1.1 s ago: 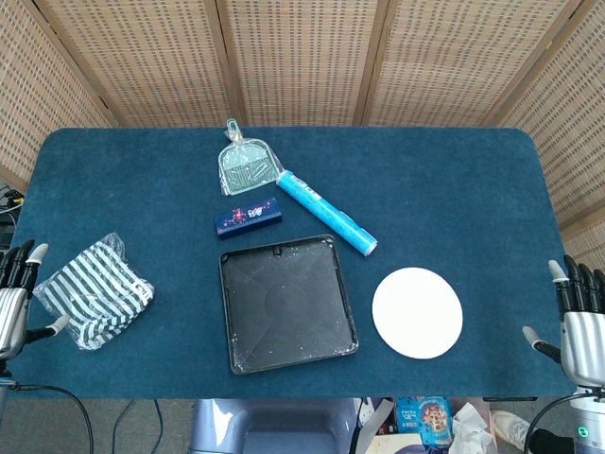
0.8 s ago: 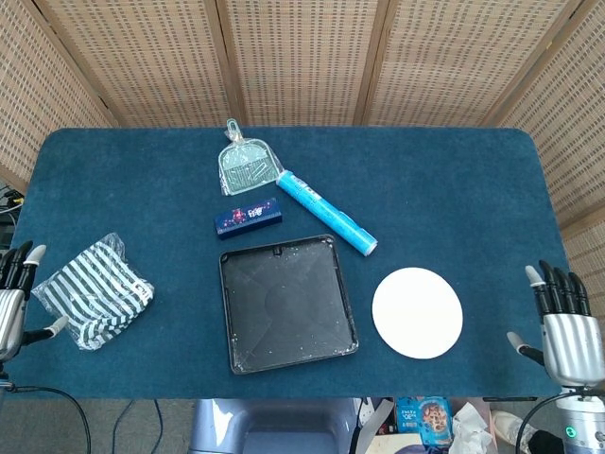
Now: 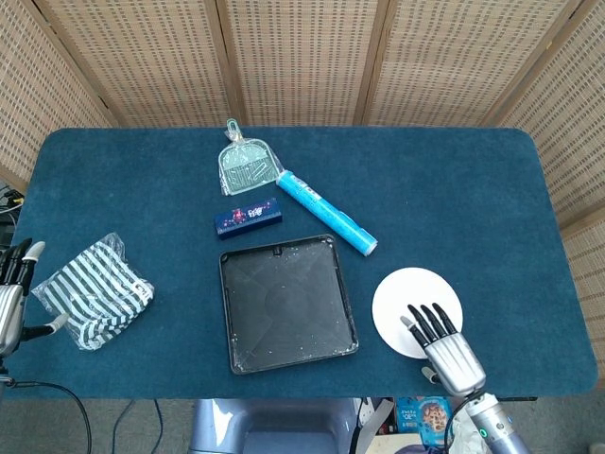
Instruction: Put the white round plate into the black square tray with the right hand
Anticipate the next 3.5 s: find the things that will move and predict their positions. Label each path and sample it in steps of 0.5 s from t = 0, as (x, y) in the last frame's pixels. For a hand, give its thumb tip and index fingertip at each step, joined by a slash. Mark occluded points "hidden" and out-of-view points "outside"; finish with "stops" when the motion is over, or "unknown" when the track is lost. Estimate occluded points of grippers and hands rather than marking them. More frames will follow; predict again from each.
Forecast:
white round plate: (417, 313) (417, 313) (418, 299) (420, 281) (400, 282) (358, 292) (293, 294) (279, 302)
left robot hand: (66, 316)/(43, 244) (65, 317)/(43, 244) (68, 318)/(47, 245) (68, 317)/(48, 244) (69, 317)/(48, 244) (71, 316)/(50, 244) (73, 313)/(52, 241) (76, 311)/(56, 241)
right robot hand: (424, 370)/(403, 318) (417, 360)/(394, 313) (417, 334)/(404, 305) (426, 314)/(420, 294) (417, 315)/(409, 301) (384, 322)/(373, 314) (316, 310)/(301, 305) (299, 311)/(268, 294)

